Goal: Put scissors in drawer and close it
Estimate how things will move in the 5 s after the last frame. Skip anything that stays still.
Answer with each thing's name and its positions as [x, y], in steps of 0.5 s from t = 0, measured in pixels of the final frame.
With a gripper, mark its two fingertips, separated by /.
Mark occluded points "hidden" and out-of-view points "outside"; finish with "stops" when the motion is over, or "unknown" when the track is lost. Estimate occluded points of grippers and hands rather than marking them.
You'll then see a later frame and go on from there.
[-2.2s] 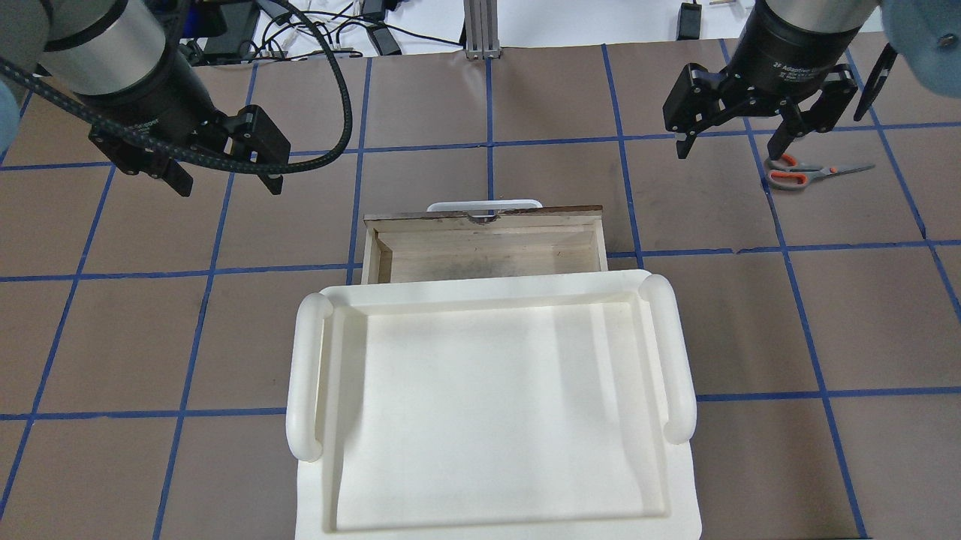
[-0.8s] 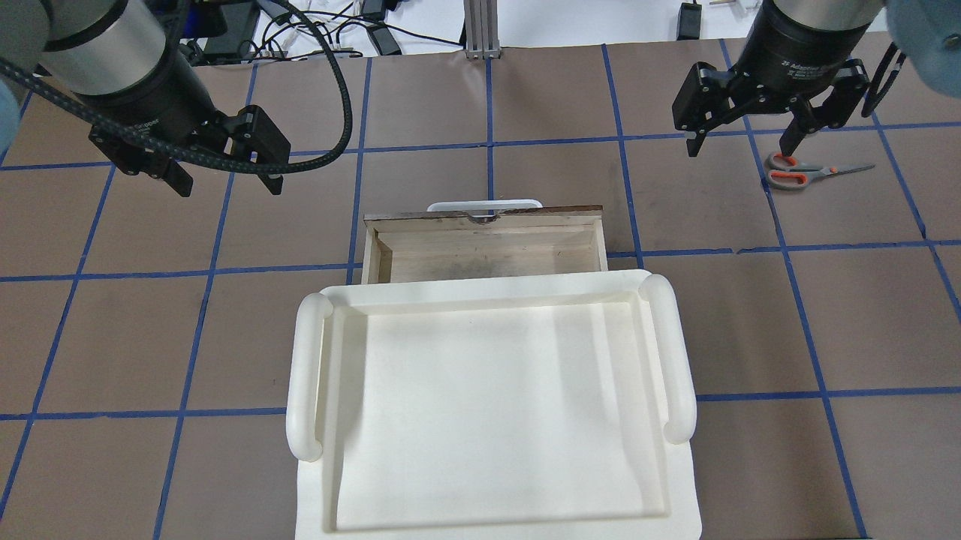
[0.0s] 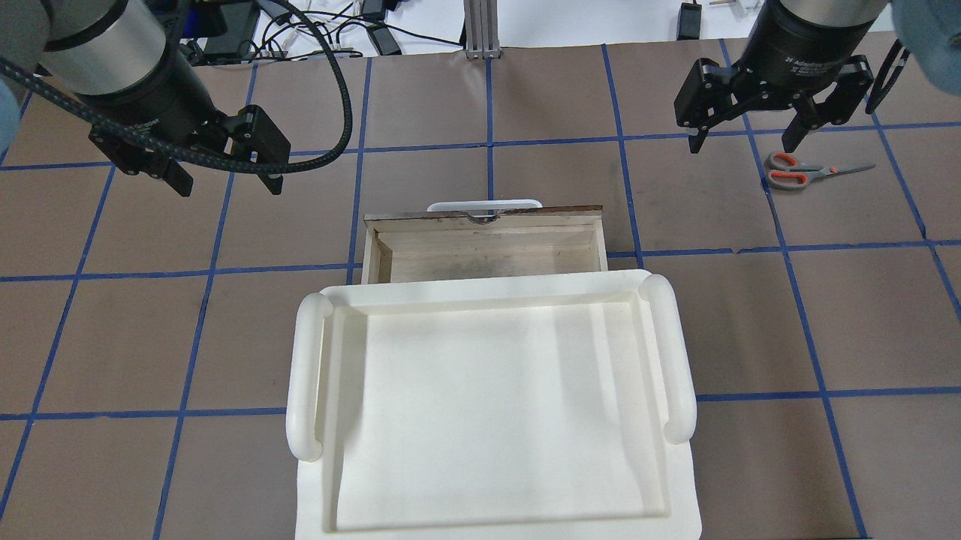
robot's right gripper: [696, 147]/[782, 147] [694, 156]/[777, 152] [760, 157]/[819, 122] [843, 143]/[866, 93] [871, 159]/[874, 111] [855, 177]/[844, 131] [849, 178]/[828, 135] [844, 179]/[821, 138] [837, 184]/[815, 146] [832, 186]/[813, 152] [829, 187]/[812, 156]

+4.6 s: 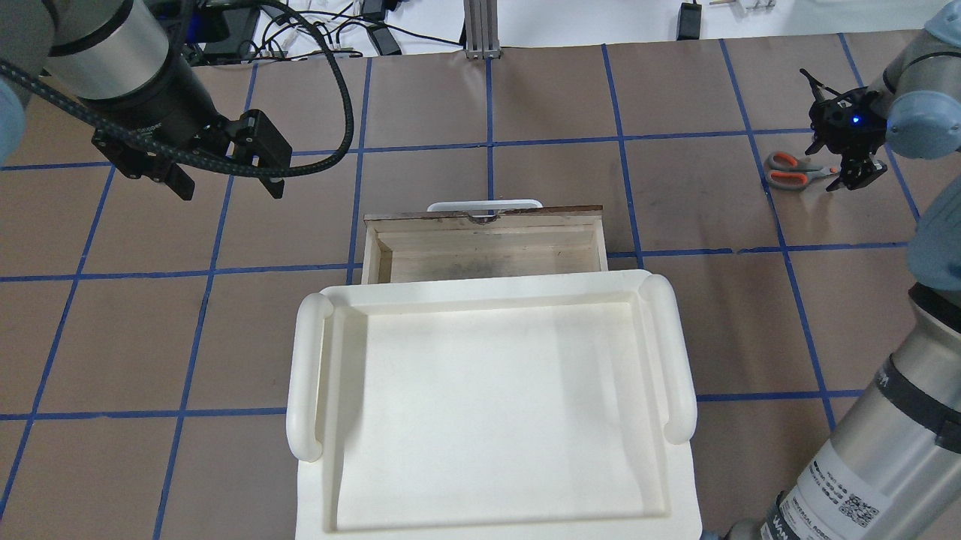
orange and grey scissors: [811, 171] [811, 171] [811, 172] [801, 156] [789, 136] [717, 125] [606, 152] [514, 194] [483, 233] [476, 254] [477, 266]
robot's right gripper: [831, 186]/[812, 153] [828, 186]/[812, 157] [824, 177]/[816, 164] [833, 161]/[825, 148] [816, 142]/[807, 128] [728, 133]/[720, 117] [617, 162]/[612, 145] [527, 207]/[524, 190] [495, 244]/[492, 227] [487, 267]/[483, 249] [488, 273]/[484, 256]

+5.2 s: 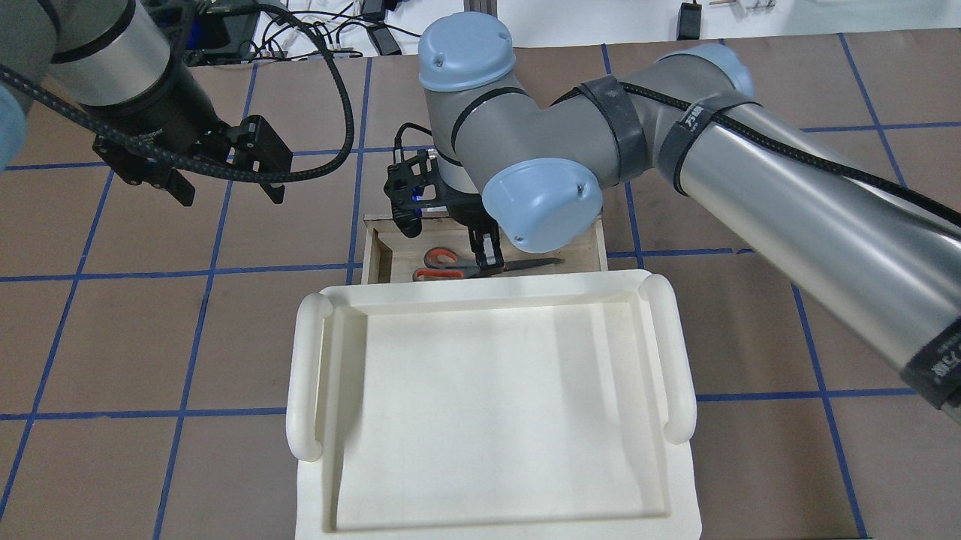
orange and grey scissors: [479, 268] [479, 270] [479, 270] [479, 270] [479, 270] [479, 270] [479, 270] [479, 270] [475, 288] hidden hidden
wooden drawer with white handle: [485, 258] [485, 258] [485, 258] [485, 258] [485, 258] [485, 258] [485, 258] [485, 258] [484, 276] [482, 294] [481, 309]
robot's left gripper: [194, 198]/[277, 196] [196, 195]/[278, 193] [218, 168]/[296, 160] [297, 150]/[368, 141] [372, 126]/[436, 119] [431, 146]/[489, 141] [446, 175]/[501, 173] [445, 204]/[501, 203] [439, 222]/[497, 221] [433, 240]/[493, 238] [426, 253]/[487, 250]
robot's right gripper: [488, 272]/[483, 250] [490, 265]/[488, 206] [532, 208]/[566, 156] [613, 173]/[681, 147] [662, 163]/[740, 151] [679, 163]/[759, 150] [683, 167]/[765, 155] [685, 171]/[768, 160] [689, 170]/[773, 158] stops

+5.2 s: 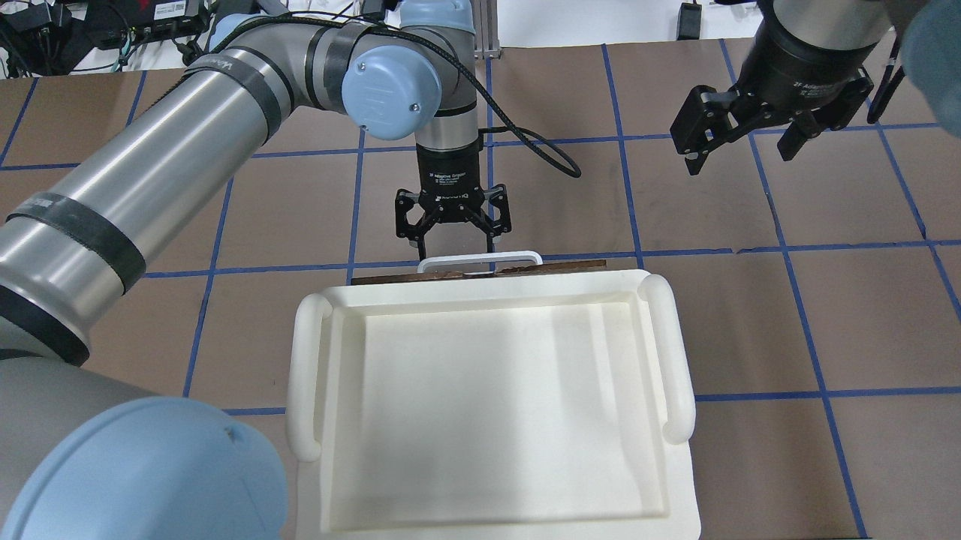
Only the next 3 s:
robot's left gripper: [424, 257]/[485, 255] [417, 282]/[480, 281] [410, 293]/[474, 291] [429, 219]/[490, 217] [365, 127]/[437, 128] [241, 135]/[320, 132] [229, 151]/[308, 145]

